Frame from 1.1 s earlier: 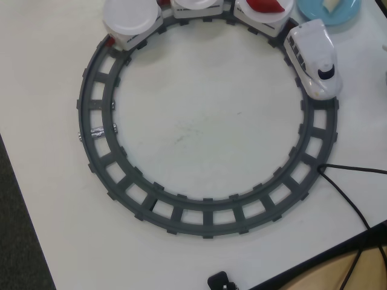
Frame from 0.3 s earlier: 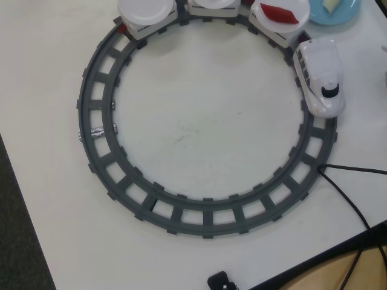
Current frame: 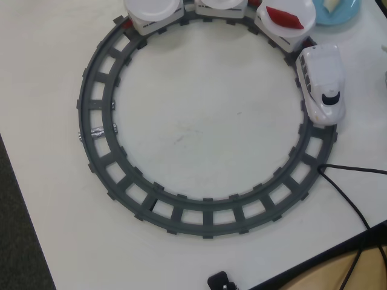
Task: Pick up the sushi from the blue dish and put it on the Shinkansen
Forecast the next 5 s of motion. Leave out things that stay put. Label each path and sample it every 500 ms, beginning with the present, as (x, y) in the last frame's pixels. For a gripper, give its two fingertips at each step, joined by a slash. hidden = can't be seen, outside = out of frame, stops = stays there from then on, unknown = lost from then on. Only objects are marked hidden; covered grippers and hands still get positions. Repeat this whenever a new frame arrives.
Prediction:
white sushi piece: (331, 3) (331, 3) hidden hidden hidden hidden hidden (379, 34) (356, 27) hidden hidden
white toy Shinkansen locomotive: (322, 84) (324, 95) (324, 106) (322, 117) (321, 128) (318, 138) (314, 148) (311, 158) (305, 168) (297, 177) (288, 185)
train car with white plate: (286, 22) (294, 29) (301, 36) (308, 45) (314, 53) (319, 63) (323, 73) (327, 82) (329, 93) (329, 104) (329, 116)
train car with white plate: (221, 1) (232, 3) (242, 4) (252, 6) (263, 8) (272, 12) (281, 19) (290, 25) (298, 32) (305, 40) (311, 49)
train car with white plate: (154, 7) (164, 3) (175, 2) (185, 1) (196, 1) (206, 1) (217, 1) (227, 2) (238, 3) (249, 4) (258, 6)
red tuna sushi: (284, 18) (292, 25) (298, 33) (304, 42) (310, 50) (314, 60) (316, 70) (319, 79) (320, 90) (320, 101) (319, 112)
red and white octopus sushi: hidden hidden hidden hidden (273, 0) (279, 3) (289, 8) (300, 14) (308, 21) (315, 30) (322, 41)
white robot gripper: outside outside outside outside (325, 1)/(337, 7) (334, 6)/(347, 14) (349, 13)/(362, 24) (364, 21)/(378, 34) (350, 19)/(361, 32) (331, 13)/(340, 25) (317, 11)/(328, 21)

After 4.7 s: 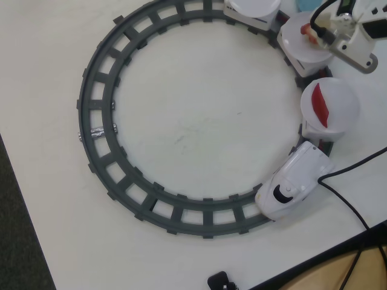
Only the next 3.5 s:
white toy Shinkansen locomotive: (294, 181) (284, 188) (275, 195) (265, 200) (254, 205) (244, 208) (232, 211) (219, 214)
train car with white plate: (330, 109) (328, 120) (325, 132) (322, 142) (317, 151) (312, 160) (305, 169) (297, 178)
train car with white plate: (308, 43) (314, 53) (319, 63) (324, 73) (327, 82) (329, 91) (330, 101) (329, 112)
train car with white plate: (253, 4) (262, 7) (272, 12) (281, 19) (289, 25) (296, 31) (304, 38) (310, 46)
red tuna sushi: (320, 105) (318, 116) (316, 126) (312, 136) (308, 145) (303, 154) (297, 162) (290, 171)
red and white octopus sushi: (318, 34) (324, 45) (329, 56) (333, 66) (335, 76) (337, 87) (338, 98) (337, 110)
white robot gripper: (326, 12)/(336, 23) (312, 10)/(322, 20) (302, 9)/(313, 18) (296, 11)/(307, 20) (297, 13)/(309, 23) (301, 17)/(315, 27) outside outside

